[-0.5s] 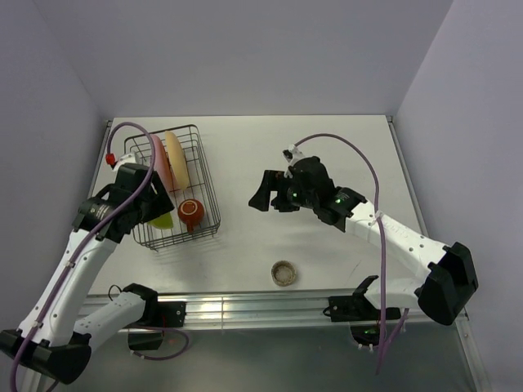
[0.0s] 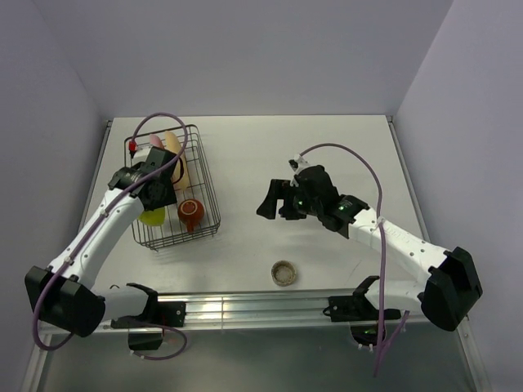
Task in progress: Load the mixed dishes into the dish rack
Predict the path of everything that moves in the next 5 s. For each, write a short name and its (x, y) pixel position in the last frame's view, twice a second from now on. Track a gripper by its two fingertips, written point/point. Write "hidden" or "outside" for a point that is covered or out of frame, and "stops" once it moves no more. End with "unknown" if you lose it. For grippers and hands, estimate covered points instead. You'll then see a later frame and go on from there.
lime green bowl: (152, 212) (155, 213) (157, 213) (161, 214) (166, 214) (166, 214) (166, 214) (166, 214) hidden (166, 214) (166, 214)
speckled beige cup: (284, 273) (284, 273) (284, 273) (284, 273) (284, 273) (283, 273) (275, 263) (255, 237) (239, 223) (235, 212) (235, 209)
robot's left gripper: (139, 207)/(163, 201) (142, 205)/(165, 203) (148, 206)/(169, 206) (147, 205)/(175, 205) (151, 200)/(181, 197) (165, 196)/(194, 189) (196, 206)/(219, 201) (217, 208)/(228, 216) (223, 205)/(234, 221) (230, 206)/(242, 223) (232, 206)/(243, 218)
robot's right gripper: (258, 211)/(279, 211) (261, 210)/(282, 210) (273, 221)/(295, 221) (279, 227)/(302, 227) (283, 234)/(305, 233) (285, 262)/(299, 261) (287, 271)/(288, 271) (256, 238)/(257, 238) (237, 226)/(237, 227) (230, 217)/(230, 219) (229, 215)/(230, 217)

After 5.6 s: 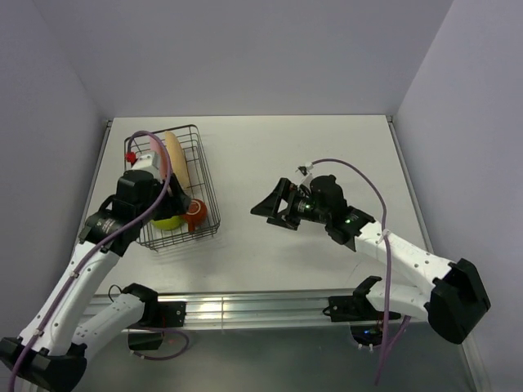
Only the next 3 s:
speckled beige cup: hidden (168, 209) (167, 217) (170, 225) (170, 229) (173, 231) (174, 232)
robot's left gripper: (168, 204)/(190, 200) (157, 214)/(179, 209) (160, 223)/(182, 219) (163, 232)/(184, 228) (155, 235)/(184, 231) (154, 223)/(183, 215) (188, 196)/(205, 191)
robot's right gripper: (252, 210)/(267, 220) (265, 216)/(284, 222) (267, 218)/(286, 223) (267, 219)/(287, 224) (269, 223)/(288, 227) (269, 225)/(289, 228) (273, 230)/(292, 232)

